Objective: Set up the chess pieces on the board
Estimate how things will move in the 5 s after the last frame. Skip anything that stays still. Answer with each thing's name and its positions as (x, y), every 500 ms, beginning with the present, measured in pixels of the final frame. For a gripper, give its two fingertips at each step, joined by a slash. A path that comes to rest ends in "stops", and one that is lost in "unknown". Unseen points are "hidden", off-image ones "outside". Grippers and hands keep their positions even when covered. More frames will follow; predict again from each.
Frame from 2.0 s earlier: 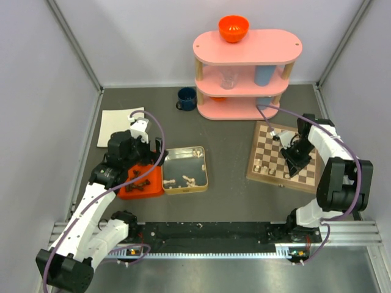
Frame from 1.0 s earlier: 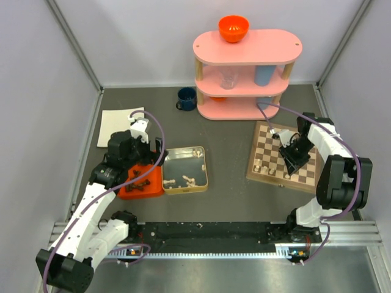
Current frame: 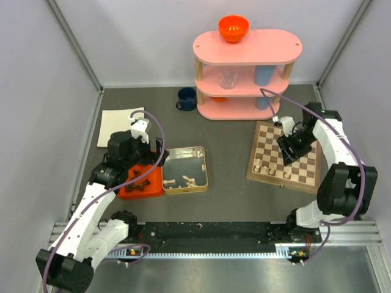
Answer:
white chess rook: (192, 181) (192, 181) (192, 181) (192, 181) (192, 181) (192, 181) (192, 181) (191, 180) hidden hidden (191, 171)
robot's left gripper: (149, 147)/(168, 152) (172, 160)/(184, 163) (186, 173)/(197, 175) (185, 172)/(198, 175) (141, 150)/(162, 149) (118, 149)/(140, 148) (112, 148)/(135, 145) stops
robot's right gripper: (286, 165)/(294, 159) (264, 151)/(269, 144) (258, 156)/(262, 149) (257, 157)/(260, 150) (223, 174)/(216, 156) (195, 171)/(190, 164) (195, 177)/(192, 173) (195, 181)/(191, 177) (194, 183)/(191, 180) (194, 182)/(193, 181) (192, 171)/(192, 170)

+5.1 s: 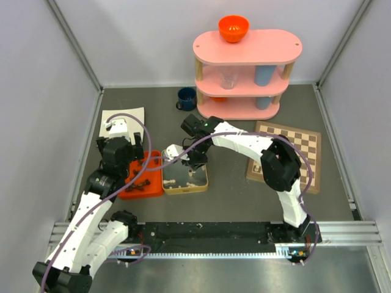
white chess rook: (191, 171) (201, 161) (240, 154) (294, 159) (321, 182) (317, 181) (314, 180) (311, 180) (311, 179) (310, 179) hidden
white chess bishop: (191, 173) (200, 174) stops
robot's left gripper: (113, 148)/(136, 145) (115, 147)/(138, 145) (118, 147)/(140, 145) (121, 147)/(144, 146) (127, 148)/(149, 148) (128, 149)/(150, 149) stops
robot's right gripper: (193, 169)/(193, 168) (198, 161)/(197, 160) (236, 147)/(236, 146) (312, 153)/(313, 152) (323, 181)/(325, 181) (317, 178)/(319, 177) (312, 178)/(314, 178) (311, 178)/(312, 178) (311, 178)/(313, 178) (310, 180)/(314, 178) (308, 178)/(317, 174)

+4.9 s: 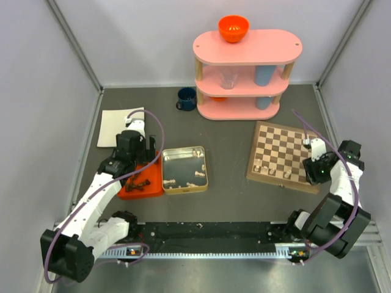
white chess bishop: (200, 174) (200, 174) (200, 174) (200, 174) (200, 174) (200, 174) (200, 174) (200, 174) (204, 172) (209, 170) (214, 167)
robot's left gripper: (130, 151)/(151, 151) (135, 149)/(156, 148) (163, 159)/(178, 159) (184, 169)/(193, 170) (190, 169)/(195, 173) (193, 169)/(193, 177) (197, 171)/(196, 178) (197, 173)/(197, 174) (192, 167)/(192, 168) (201, 167)/(201, 167) (213, 170)/(213, 171)
robot's right gripper: (307, 180)/(316, 176) (292, 156)/(308, 146) (250, 167)/(255, 150) (250, 165)/(254, 150) (251, 167)/(255, 152) (252, 167)/(257, 152) (253, 166)/(258, 151) (254, 167)/(258, 151) (253, 168)/(258, 152) (234, 166)/(235, 152) (216, 170)/(218, 163)

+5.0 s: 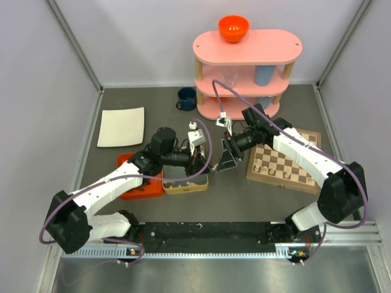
white chess bishop: (214, 167) (215, 167) (215, 168) (218, 168) hidden (300, 171) (298, 174) (296, 175) stops
robot's left gripper: (213, 171)/(213, 171) (215, 171)/(215, 172) (214, 170)/(215, 171) (198, 156)/(206, 169) (168, 149)/(184, 165) stops
robot's right gripper: (216, 170)/(218, 163) (215, 167)/(215, 165) (215, 166)/(215, 165) (230, 161)/(231, 160) (291, 154)/(292, 153) (303, 168)/(304, 167) (300, 171)/(301, 170) (298, 174)/(299, 174) stops

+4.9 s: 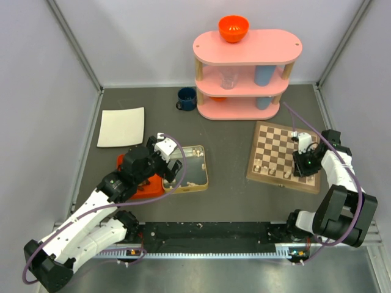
robot's left gripper: (165, 150)/(181, 166) (165, 150)/(181, 166) (166, 152)/(183, 165) (182, 160)/(196, 164) (187, 165)/(196, 161) (192, 162)/(203, 160) (189, 161)/(198, 160) (192, 160)/(200, 157) (194, 162)/(202, 159) (196, 163)/(204, 161) (194, 159)/(203, 158)
robot's right gripper: (296, 175)/(299, 173) (296, 174)/(300, 172) (298, 155)/(305, 152) (280, 148)/(286, 144) (275, 149)/(280, 145) stops

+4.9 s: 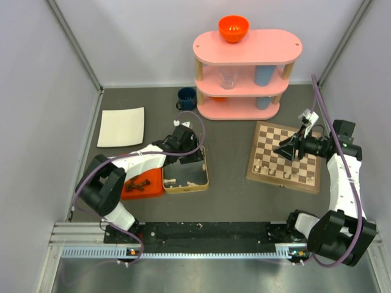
tall white chess piece: (170, 181) (170, 181) (170, 181) (170, 181) (170, 181) (170, 181) (170, 181) (170, 180) (170, 178) (178, 169) (188, 162)
yellow metal tin: (186, 170) (186, 170) (186, 170) (186, 170) (186, 170) (186, 170) (186, 170) (186, 170) (186, 170) (193, 169) (196, 168)
robot's left gripper: (194, 160)/(203, 158) (188, 153)/(198, 155) (178, 145)/(194, 153) (195, 155)/(202, 171) (193, 159)/(198, 167) (148, 142)/(163, 141) (117, 146)/(137, 137) (104, 148)/(126, 137) (104, 148)/(126, 139) (125, 152)/(143, 141) (148, 155)/(159, 143)
robot's right gripper: (274, 149)/(280, 144) (275, 150)/(281, 144) (285, 145)/(292, 137) (281, 154)/(287, 144) (262, 166)/(264, 155) (224, 178)/(220, 166) (182, 176)/(179, 168) (171, 181)/(169, 174) (170, 179)/(169, 176) (179, 170)/(179, 169) (188, 169)/(188, 168)

